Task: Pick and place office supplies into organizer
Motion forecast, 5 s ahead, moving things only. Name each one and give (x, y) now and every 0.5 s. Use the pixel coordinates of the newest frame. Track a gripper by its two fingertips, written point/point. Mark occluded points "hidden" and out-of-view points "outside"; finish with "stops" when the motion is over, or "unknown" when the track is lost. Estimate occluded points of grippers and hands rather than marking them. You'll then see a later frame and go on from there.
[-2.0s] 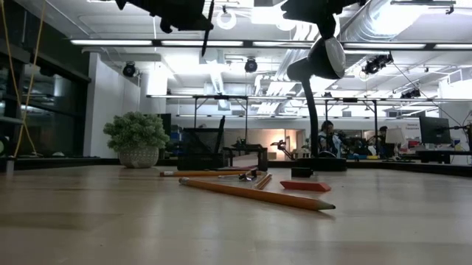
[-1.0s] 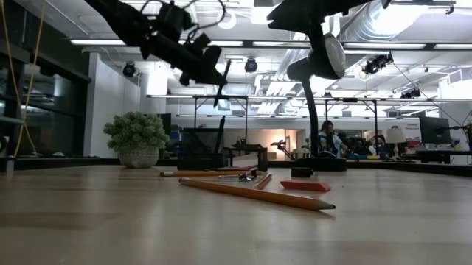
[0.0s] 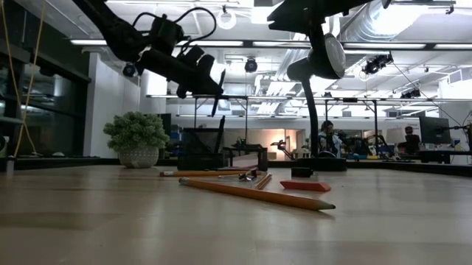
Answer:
black pen: (218, 93) (217, 99) (215, 102) (208, 108) (206, 117) (206, 129) (207, 141) stops
robot's left gripper: (221, 93)/(223, 92) (220, 100)/(221, 99) (217, 104)/(218, 103) (210, 111)/(211, 110) (209, 112)/(209, 112) (208, 113)/(210, 111) (207, 113)/(212, 109) (226, 88)/(228, 82) (236, 88)/(234, 79) (240, 78)/(236, 66) (234, 86)/(230, 73)
robot's right gripper: (264, 18)/(266, 25) (264, 18)/(266, 24) (264, 18)/(266, 25) (265, 19)/(267, 26) (265, 19)/(267, 26) (264, 18)/(266, 25) (264, 18)/(266, 24) (287, 44)/(289, 50) (324, 78)/(319, 80) (313, 119)/(309, 119) (313, 155)/(307, 154)

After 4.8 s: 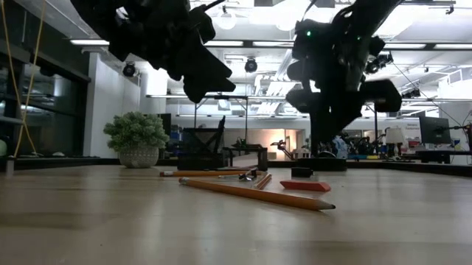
large black binder clip: (302, 172) (302, 172) (302, 172) (302, 172) (303, 172) (300, 155) (296, 128) (294, 101) (291, 74) (281, 60) (262, 63)
robot's left gripper: (234, 86)/(229, 74) (233, 86)/(229, 73) (233, 86)/(229, 72) (233, 86)/(229, 72) (233, 86)/(229, 72) (235, 86)/(232, 73) (253, 55)/(250, 44) (262, 37)/(264, 29) (262, 13)/(268, 6) (242, 37)/(246, 33) (240, 52)/(241, 49)
robot's right gripper: (320, 145)/(315, 145) (310, 168)/(303, 166) (298, 164)/(292, 161) (302, 174)/(296, 172) (305, 183)/(301, 182) (304, 168)/(304, 168) (300, 129)/(300, 129) (313, 92)/(313, 92) (292, 75)/(292, 75) (282, 66)/(282, 66) (260, 66)/(260, 66)

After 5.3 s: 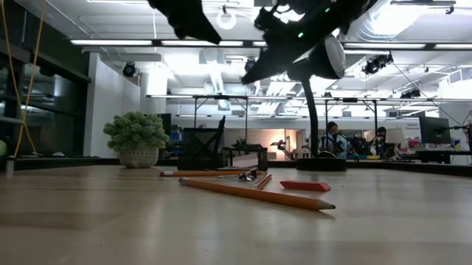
large black binder clip: (243, 79) (214, 98) (207, 111) (192, 116) (193, 123) (194, 126) (194, 130) (194, 134) (195, 136) (199, 146) (203, 158)
robot's left gripper: (219, 42)/(220, 41) (210, 34)/(210, 34) (206, 20)/(206, 20) (206, 19)/(206, 19) (204, 13)/(204, 13) (204, 13)/(204, 13) (204, 12)/(204, 12) outside stops
robot's right gripper: (241, 83)/(241, 83) (214, 102)/(214, 102) (205, 112)/(205, 112) (194, 120)/(194, 120) (191, 127)/(191, 127) (195, 124)/(195, 124) (194, 136)/(194, 136) (194, 135)/(194, 135) (194, 134)/(194, 134) (199, 138)/(199, 138) (196, 140)/(198, 138)

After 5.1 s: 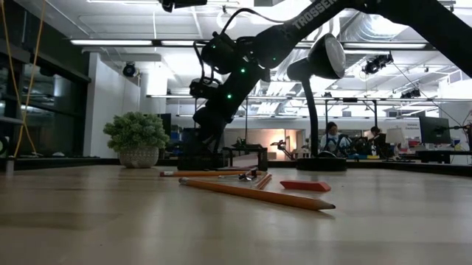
binder clip with silver handles: (246, 176) (246, 176) (246, 176) (246, 176) (246, 176) (247, 176) (248, 176) (239, 164) (223, 139) (214, 131) (209, 134)
robot's left gripper: (206, 2)/(206, 2) (201, 20)/(201, 20) (194, 13)/(194, 13) outside outside outside outside outside outside outside outside
robot's right gripper: (195, 141)/(198, 138) (213, 107)/(214, 108) (234, 120)/(234, 122) (230, 146)/(232, 148) (231, 153)/(233, 155) (228, 174)/(231, 174) (235, 179)/(237, 179) (233, 177)/(233, 177) (213, 136)/(213, 136) (206, 120)/(206, 120) (203, 134)/(203, 134)

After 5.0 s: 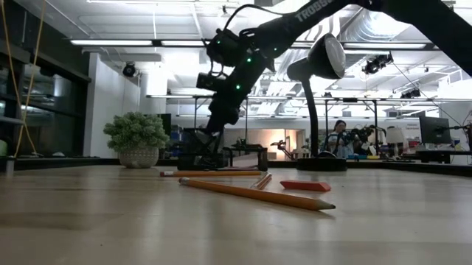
binder clip with silver handles: (209, 134) (208, 136) (206, 138) (206, 150) (206, 158) stops
robot's left gripper: outside outside outside outside outside outside outside (188, 17)/(188, 17) (196, 49)/(196, 49) (196, 51)/(196, 50) (198, 60)/(198, 59)
robot's right gripper: (203, 134)/(203, 134) (200, 135)/(200, 135) (199, 135)/(200, 132) (187, 102)/(188, 101) (230, 113)/(230, 113) (270, 103)/(270, 103) (341, 95)/(341, 95) (380, 111)/(380, 111) (394, 128)/(394, 128) (390, 123)/(390, 123) (365, 126)/(364, 126)

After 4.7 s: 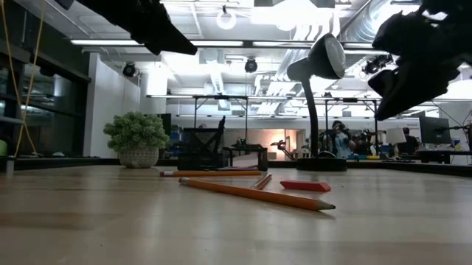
robot's left gripper: (196, 51)/(196, 51) (199, 70)/(199, 70) (212, 112)/(212, 112) (193, 152)/(192, 152) (192, 155)/(190, 156) (187, 169)/(188, 168) (187, 170)/(188, 169) (183, 174)/(183, 174) (197, 161)/(197, 161) (163, 168)/(159, 169) (163, 167)/(160, 169)
robot's right gripper: (378, 119)/(378, 119) (358, 131)/(358, 131) (350, 134)/(350, 134) (348, 132)/(347, 132) (346, 132)/(346, 132) (345, 132)/(345, 132) (343, 129)/(343, 129) (340, 128)/(340, 128) stops

